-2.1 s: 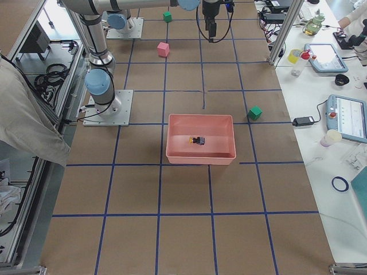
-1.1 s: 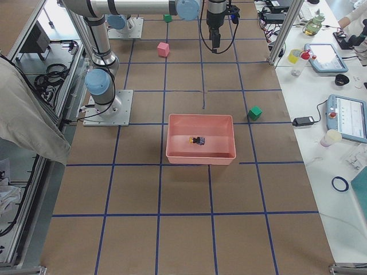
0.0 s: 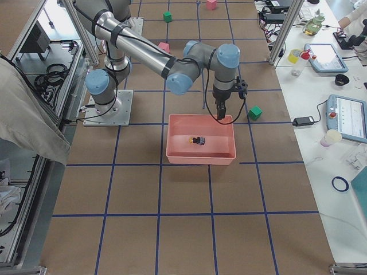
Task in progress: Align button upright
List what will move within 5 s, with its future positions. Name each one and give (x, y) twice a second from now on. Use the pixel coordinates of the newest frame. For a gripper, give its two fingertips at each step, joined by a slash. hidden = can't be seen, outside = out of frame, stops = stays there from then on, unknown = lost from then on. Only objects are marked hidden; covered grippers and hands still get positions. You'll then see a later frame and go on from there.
robot's right gripper: (218, 104)/(219, 119) (207, 124)/(208, 139) (204, 130)/(205, 145) (204, 132)/(205, 147) (204, 134)/(205, 148) (204, 133)/(205, 148) (202, 133)/(203, 147) (201, 132)/(201, 147) (201, 135)/(201, 145) (200, 137)/(201, 143) (202, 136)/(203, 142)

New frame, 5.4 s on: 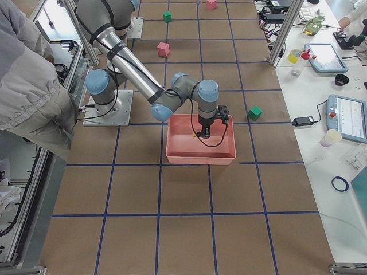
black push button with yellow cap: (200, 135) (206, 107) (212, 80) (212, 63) (208, 55) (206, 53) (205, 55) (204, 57) stops
robot's left gripper: outside outside outside outside outside outside outside outside outside outside outside/(201, 0)
robot's right gripper: (205, 131)/(206, 138) (215, 110)/(217, 117) (220, 78)/(221, 84) (216, 52)/(217, 57) (211, 50)/(211, 54) (210, 51)/(210, 55) (209, 53)/(210, 58) (208, 55)/(209, 59) (207, 55)/(208, 60) (206, 56)/(207, 60) (207, 45)/(210, 55)

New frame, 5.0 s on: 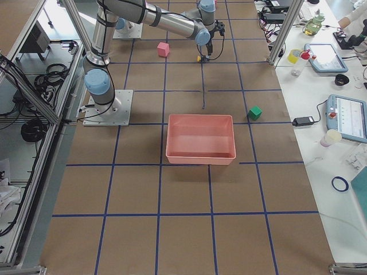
black push button with yellow cap: (204, 58) (204, 58) (204, 58) (204, 58) (204, 58) (204, 58) (204, 58) (204, 58) (204, 57) (208, 51) (209, 44)
robot's left gripper: outside (196, 0)/(198, 6) (197, 15)/(199, 21) (196, 31)/(197, 38) (197, 43)/(199, 51) (198, 52)/(199, 59) (199, 55)/(200, 62) (200, 57)/(201, 63) (202, 57)/(202, 61) (208, 51)/(208, 54) (204, 44)/(206, 47)
robot's right gripper: (207, 45)/(209, 55) (209, 43)/(211, 54) (204, 40)/(206, 51) (202, 40)/(203, 51) (202, 39)/(204, 50) (207, 35)/(209, 46) (207, 32)/(210, 43) stops

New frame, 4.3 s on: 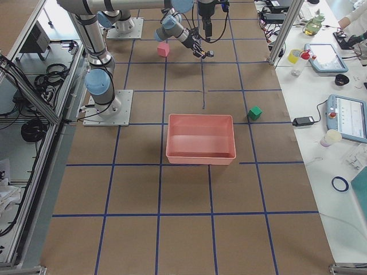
black push button with yellow cap: (208, 54) (209, 47) (208, 46) (206, 48) (205, 52) (204, 55) stops
robot's left gripper: (205, 54)/(206, 57) (208, 46)/(208, 50) (203, 43)/(205, 45) (203, 47)/(208, 48) (202, 52)/(208, 53) (201, 55)/(207, 56) (200, 51)/(212, 52) (209, 29)/(220, 30) outside/(210, 4) outside outside

